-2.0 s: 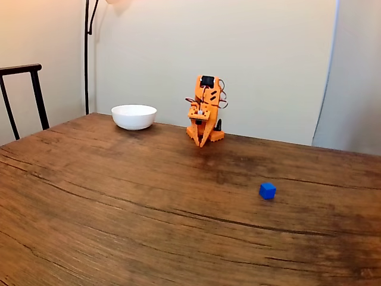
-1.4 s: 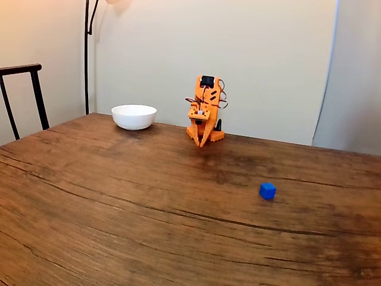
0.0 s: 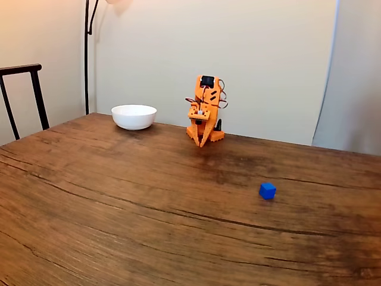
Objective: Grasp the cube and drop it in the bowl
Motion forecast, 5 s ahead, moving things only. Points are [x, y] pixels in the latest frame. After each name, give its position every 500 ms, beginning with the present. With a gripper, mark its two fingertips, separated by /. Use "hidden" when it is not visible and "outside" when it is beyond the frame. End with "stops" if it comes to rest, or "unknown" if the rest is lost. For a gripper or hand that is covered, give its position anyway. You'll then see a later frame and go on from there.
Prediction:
gripper: [197, 144]/[197, 145] [197, 144]/[197, 145] [197, 144]/[197, 145] [197, 144]/[197, 145] [197, 144]/[197, 145] [197, 144]/[197, 145] [197, 144]/[197, 145] [197, 144]/[197, 145] [197, 144]/[197, 145] [201, 145]/[201, 145] [217, 124]/[217, 124]

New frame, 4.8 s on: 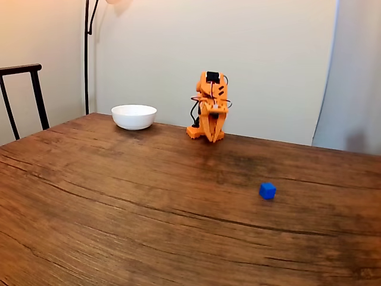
gripper: [212, 139]/[212, 139] [220, 113]/[221, 113] [230, 118]/[231, 118] [248, 137]/[249, 137] [259, 152]/[260, 152] [260, 158]/[283, 154] [277, 171]/[301, 165] [280, 178]/[303, 171] [281, 184]/[302, 178] [281, 186]/[297, 181] [276, 187]/[292, 182]

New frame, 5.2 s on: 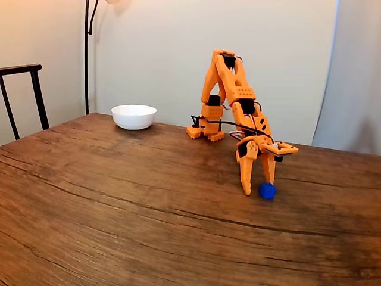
blue cube: [267, 191] [267, 191] [267, 192] [258, 190] [205, 142] [155, 102] [142, 90] [143, 95] [142, 117] hidden hidden
gripper: [275, 187]/[291, 183] [276, 190]/[285, 188] [278, 193]/[285, 191] [269, 190]/[276, 188] [213, 147]/[222, 147] [152, 106]/[156, 106] [136, 91]/[133, 90] [138, 96]/[134, 94] [137, 101]/[128, 98] [135, 98]/[126, 95] [145, 98]/[144, 98]

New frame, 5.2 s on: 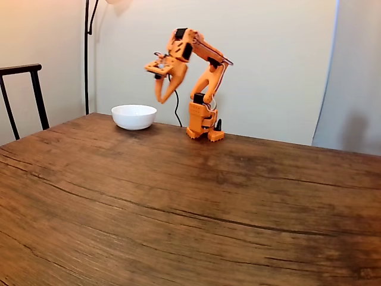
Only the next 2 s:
gripper: [155, 101]/[155, 101] [176, 95]/[177, 95] [187, 104]/[187, 104] [196, 114]/[197, 114] [196, 137]/[197, 137]

